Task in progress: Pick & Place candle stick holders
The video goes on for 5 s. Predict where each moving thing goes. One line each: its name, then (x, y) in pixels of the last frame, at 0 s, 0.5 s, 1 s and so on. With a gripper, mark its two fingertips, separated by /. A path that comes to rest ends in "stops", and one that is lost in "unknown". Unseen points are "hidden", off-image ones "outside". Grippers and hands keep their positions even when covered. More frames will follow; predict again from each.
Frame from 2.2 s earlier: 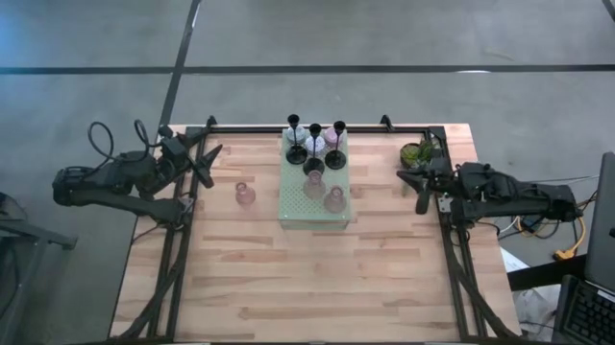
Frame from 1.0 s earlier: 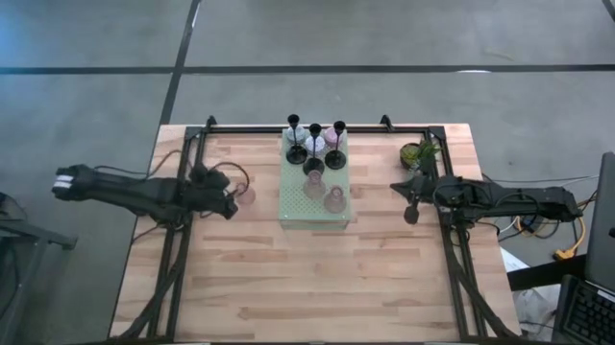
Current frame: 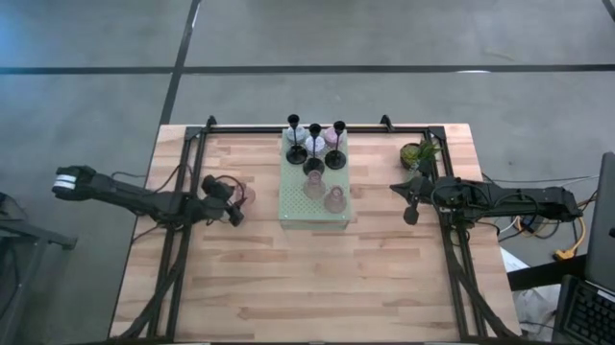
pink glass candlestick holder: (245, 195) (245, 195) (245, 195) (247, 192) (253, 189) (268, 191) (286, 200) (293, 200) stops
robot's left gripper: (242, 185)/(251, 196) (244, 183)/(253, 193) (243, 180)/(253, 189) (249, 182)/(254, 188) (260, 178)/(264, 184) (271, 179)/(273, 187) (293, 190)/(294, 198) (301, 189)/(302, 197) stops

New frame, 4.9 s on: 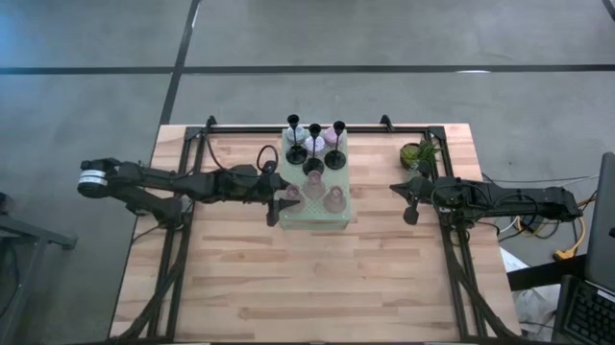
robot's left gripper: (302, 186)/(304, 199) (296, 181)/(298, 199) (269, 175)/(270, 193) (251, 176)/(251, 191) (247, 182)/(247, 198) (244, 197)/(242, 214) stops
robot's right gripper: (390, 187)/(390, 187) (390, 187)/(390, 187) (390, 187)/(390, 187) (390, 187)/(390, 187) (390, 187)/(390, 187) (390, 187)/(390, 187) (390, 187)/(390, 187) (390, 187)/(390, 187) (390, 187)/(390, 187) (401, 176)/(401, 176) (393, 198)/(393, 198)

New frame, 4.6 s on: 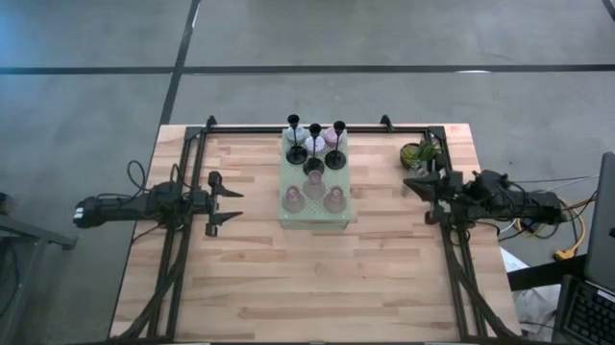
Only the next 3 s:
robot's right gripper: (404, 179)/(404, 179) (391, 200)/(391, 200) stops

